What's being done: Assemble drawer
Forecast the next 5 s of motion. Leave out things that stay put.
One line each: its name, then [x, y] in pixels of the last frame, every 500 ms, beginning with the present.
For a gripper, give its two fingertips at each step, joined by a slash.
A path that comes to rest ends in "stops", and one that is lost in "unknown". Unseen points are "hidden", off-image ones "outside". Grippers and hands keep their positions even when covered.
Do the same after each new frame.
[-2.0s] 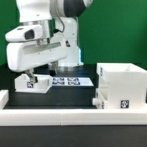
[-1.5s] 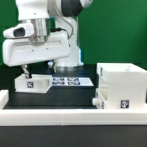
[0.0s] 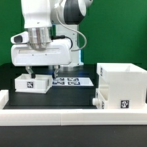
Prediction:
small white drawer with knob: [34, 84] [34, 84] [34, 84] [34, 84] [36, 83] [44, 81] [50, 79] [54, 80] [58, 82] [63, 82] [69, 82]
gripper: [34, 78]/[52, 78] [39, 82]/[57, 82] [40, 85]/[58, 85] [47, 85]/[52, 85] [51, 84]/[52, 84] [63, 81]/[64, 81] [65, 80]/[66, 80] [62, 81]/[64, 81] [61, 81]/[62, 81] [63, 79]/[63, 79] [62, 79]/[62, 79]

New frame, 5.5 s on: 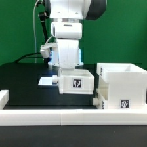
small white drawer with knob: [76, 81] [77, 84] [80, 85] [84, 86] [86, 87] [86, 88] [86, 89] [86, 89] [87, 88] [87, 87] [92, 87]
gripper: [64, 80]/[64, 79] [65, 82]/[64, 82] [68, 83]/[68, 82] [72, 84]/[72, 84] [73, 85]/[73, 84] [73, 86]/[73, 85] [73, 86]/[73, 85] [73, 86]/[73, 86] [74, 83]/[74, 83] [74, 84]/[74, 84] [78, 84]/[78, 84]

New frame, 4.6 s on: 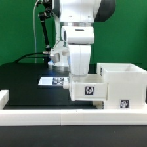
small white drawer with knob: [88, 87] [93, 87] [99, 87] [98, 87] [98, 87] [98, 87] [98, 88] [98, 88] [98, 88] [98, 87] [99, 87]
gripper: [75, 85]/[75, 84] [80, 84]/[80, 84] [85, 85]/[85, 84] [87, 87]/[84, 82] [88, 83]/[84, 76] [72, 69]/[70, 63] [64, 76]/[64, 70] [54, 83]/[54, 76] [58, 85]/[58, 78] [64, 89]/[62, 81] [78, 92]/[76, 84]

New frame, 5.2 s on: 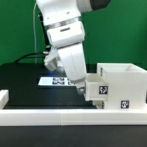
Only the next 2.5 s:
small white drawer with knob: [100, 87] [102, 87] [106, 87] [114, 87] [119, 87] [119, 87]
gripper: [82, 92]/[80, 84] [83, 92]/[81, 83] [87, 93]/[84, 84] [96, 93]/[91, 85] [100, 94]/[94, 85] [75, 87]/[73, 78]

